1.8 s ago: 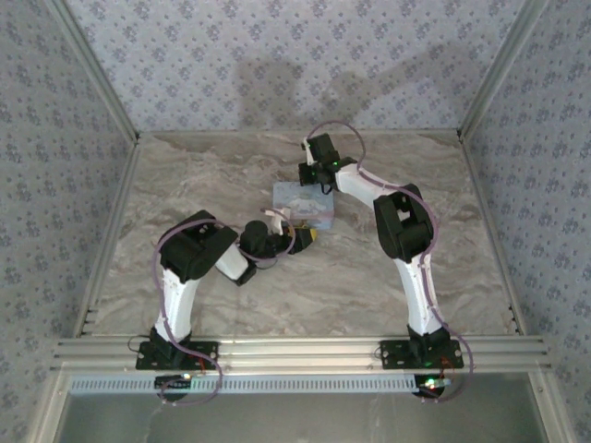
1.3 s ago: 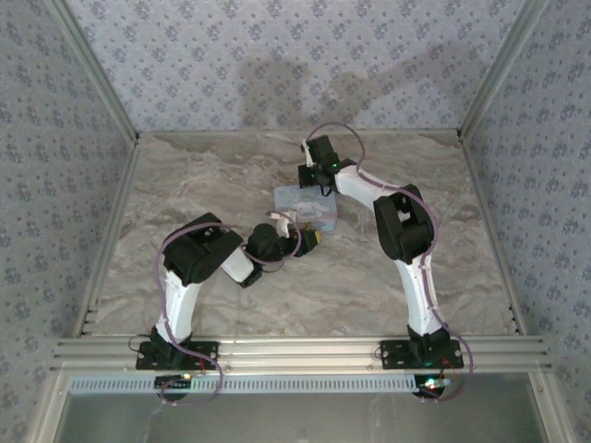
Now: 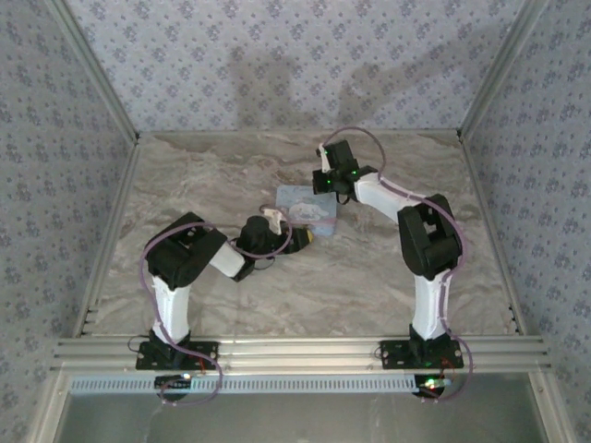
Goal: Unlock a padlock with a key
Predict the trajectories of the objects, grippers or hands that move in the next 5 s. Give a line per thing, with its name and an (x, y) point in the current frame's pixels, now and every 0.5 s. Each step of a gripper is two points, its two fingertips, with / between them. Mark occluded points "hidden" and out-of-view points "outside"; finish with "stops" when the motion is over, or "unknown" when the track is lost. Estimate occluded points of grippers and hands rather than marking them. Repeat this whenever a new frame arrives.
robot's left gripper: (305, 235)/(312, 234) (315, 236)/(323, 235) (314, 235)/(318, 235) (309, 234)/(317, 232) (318, 232)/(326, 231) (319, 232)/(328, 230) (318, 234)/(326, 232) (316, 234)/(326, 230) (318, 231)/(328, 228) (320, 229)/(326, 227) (320, 228)/(321, 228)

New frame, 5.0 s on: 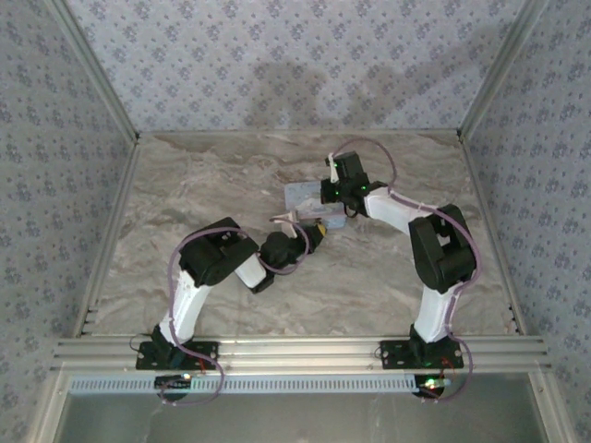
robot's right gripper: (324, 186)/(325, 186) (335, 195)/(335, 195) (349, 234)/(349, 234) (338, 244)/(338, 244) (330, 244)/(330, 244) (326, 241)/(326, 241) (325, 238)/(325, 238) (324, 238)/(324, 238) (326, 239)/(326, 239) (325, 237)/(325, 237) (322, 234)/(322, 234)

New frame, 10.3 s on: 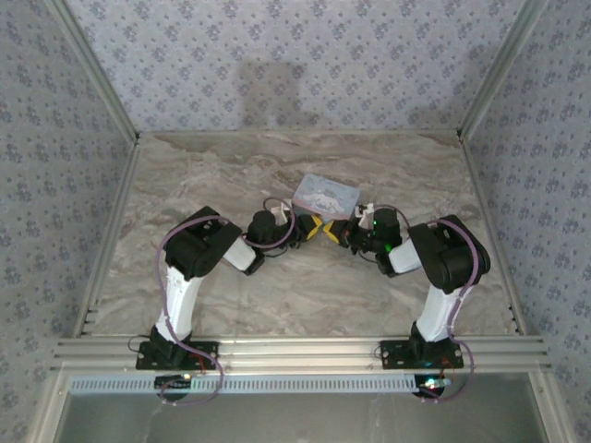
light blue cartoon tin box: (325, 203) (325, 206) (326, 209) (326, 211) stops
robot's left gripper: (322, 222)/(323, 221) (320, 230)/(321, 229) (320, 233)/(320, 232) (319, 233)/(320, 232) (318, 233)/(319, 232) (314, 240)/(317, 234) (290, 239)/(295, 229) (272, 197)/(285, 188) (279, 198)/(293, 191) (289, 200)/(302, 194) (268, 200)/(284, 193)
robot's right gripper: (324, 227)/(324, 228) (334, 232)/(337, 236) (323, 244)/(332, 242) (317, 246)/(327, 241) (322, 244)/(322, 244) (317, 250)/(317, 249) (317, 248)/(318, 248) (314, 250)/(315, 249) (313, 249)/(314, 248) (300, 235)/(300, 234) (318, 245)/(319, 245)

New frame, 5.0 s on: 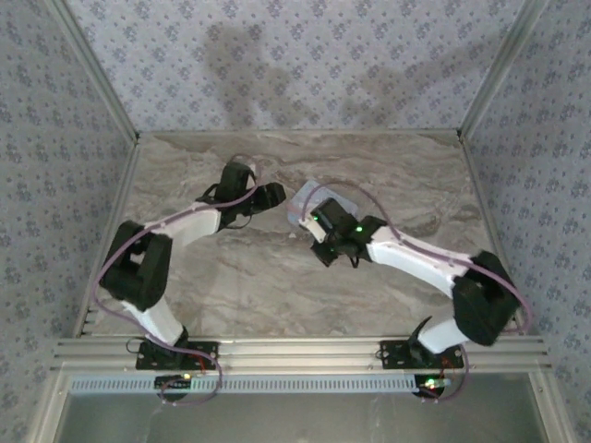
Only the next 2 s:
robot's left gripper: (268, 200)/(283, 193) (249, 215)/(276, 206) (235, 226)/(263, 217) (224, 228)/(253, 220) (171, 206)/(206, 200)
robot's right gripper: (319, 245)/(319, 244) (375, 239)/(376, 239) (373, 250)/(374, 251) (369, 242)/(382, 243) (405, 206)/(439, 213)

